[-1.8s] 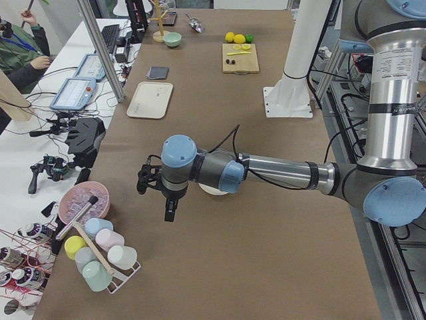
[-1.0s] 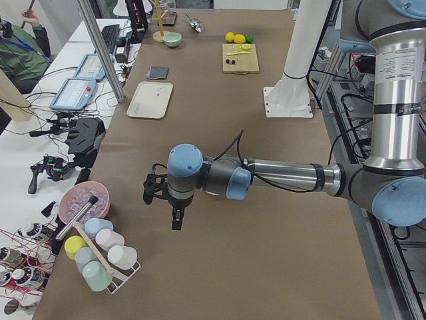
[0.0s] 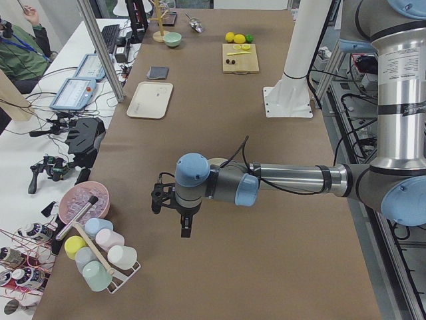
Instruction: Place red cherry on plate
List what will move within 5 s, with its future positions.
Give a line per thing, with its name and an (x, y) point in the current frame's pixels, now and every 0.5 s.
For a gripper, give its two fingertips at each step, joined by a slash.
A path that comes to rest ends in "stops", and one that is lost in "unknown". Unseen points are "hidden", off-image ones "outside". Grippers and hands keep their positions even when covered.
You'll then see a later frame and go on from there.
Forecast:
robot's left gripper: (185, 232)/(187, 208) (186, 233)/(188, 208) (186, 233)/(187, 208) (185, 232)/(187, 208) (185, 232)/(187, 208) (179, 225)/(183, 201) (179, 221)/(184, 198) (189, 199)/(195, 179) (203, 202)/(207, 183) (212, 199)/(216, 183) (220, 194)/(221, 191)

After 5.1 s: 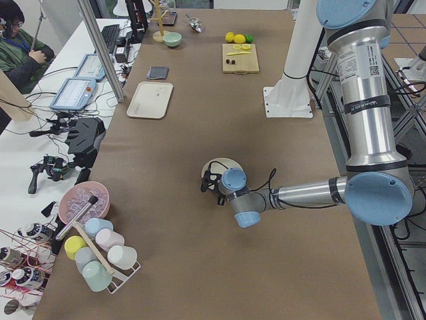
round cream plate: (222, 175) (211, 155) (201, 134) (201, 108) (207, 97) (212, 98) (216, 99) stops
robot's left gripper: (221, 194)/(222, 191) (217, 183)/(217, 181) (199, 154)/(199, 153) (198, 122)/(198, 121) (217, 106)/(217, 106) (222, 108)/(222, 107) (216, 111)/(215, 104) (207, 112)/(206, 97) (201, 115)/(203, 101) stops
robot's right gripper: (212, 2)/outside (212, 2)/outside (211, 2)/outside (211, 2)/outside (211, 4)/outside (210, 13)/(210, 8) (210, 23)/(210, 18) (216, 37)/(217, 31) (225, 52)/(226, 46) (229, 61)/(230, 53) (229, 64)/(229, 57)

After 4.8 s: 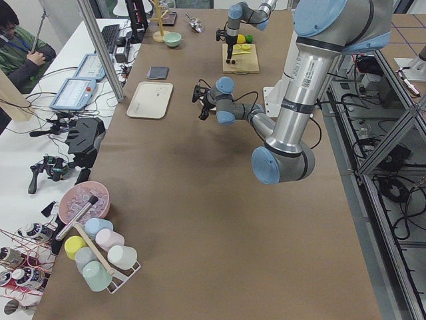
dark red cherry: (228, 61) (228, 61) (226, 62) (224, 64) (219, 75) (215, 86) (215, 91) (216, 96) stops
dark red cherry: (233, 62) (233, 62) (232, 63) (230, 66) (225, 77) (221, 89) (221, 93) (222, 96) stops
robot's left gripper: (201, 117)/(204, 103) (201, 118)/(204, 104) (201, 118)/(204, 104) (200, 118)/(203, 104) (194, 121)/(197, 107) (181, 133)/(184, 119) (173, 141)/(178, 127) (169, 146)/(174, 131) (159, 165)/(167, 149) (148, 200)/(161, 184) (153, 216)/(163, 195)
robot's right gripper: (229, 63)/(229, 56) (228, 64)/(229, 58) (228, 63)/(228, 61) (224, 64)/(224, 62) (219, 71)/(219, 69) (215, 87)/(215, 85) (217, 95)/(217, 93) (216, 97)/(217, 92) (206, 79)/(209, 73) (195, 41)/(197, 34) (203, 18)/(202, 12)

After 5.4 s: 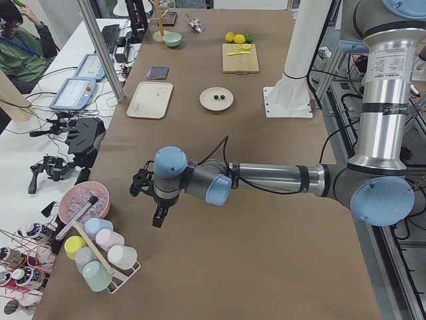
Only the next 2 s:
robot's right gripper: (209, 9)/(208, 3) (216, 4)/outside stops

